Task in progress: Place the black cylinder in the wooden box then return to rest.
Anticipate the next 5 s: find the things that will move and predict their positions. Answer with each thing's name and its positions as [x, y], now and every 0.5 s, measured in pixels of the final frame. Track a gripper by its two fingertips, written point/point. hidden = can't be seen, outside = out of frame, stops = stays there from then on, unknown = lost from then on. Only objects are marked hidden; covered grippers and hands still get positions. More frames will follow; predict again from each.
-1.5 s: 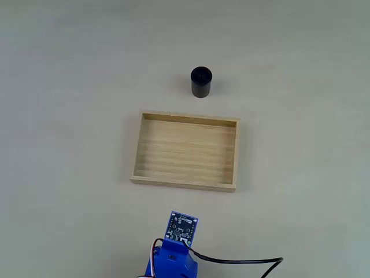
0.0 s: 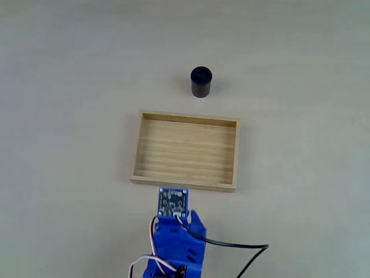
blue robot gripper: [188, 210]/[193, 210] [200, 169]/[206, 170] [213, 129]/[219, 130] [206, 114]/[218, 116] [199, 99]/[218, 101] [195, 89]/[218, 92] [188, 85]/[212, 87] [195, 84]/[217, 86] [197, 82]/[220, 85] [198, 78]/[220, 80] [191, 73]/[214, 75]

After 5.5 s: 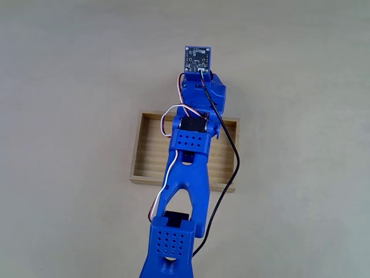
black cylinder: [202, 82] [202, 80] [198, 92] [191, 114] [184, 136] [186, 141] [187, 146] [189, 151] stops
blue robot gripper: [191, 73]/[214, 75] [191, 70]/[215, 71] [187, 82]/[211, 83] [179, 104]/[204, 106] [172, 126]/[197, 128] [174, 131]/[199, 133] [176, 136]/[201, 138] [178, 141]/[202, 143] [173, 141]/[202, 143] [169, 139]/[202, 142] [166, 136]/[202, 138]

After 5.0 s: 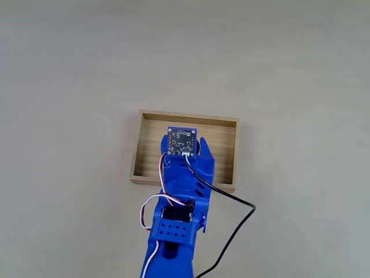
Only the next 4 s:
blue robot gripper: [166, 136]/[202, 138] [159, 144]/[199, 147] [153, 184]/[188, 188] [178, 203]/[186, 204] [182, 222]/[187, 222] [180, 233]/[185, 234] [176, 246]/[181, 246] stops

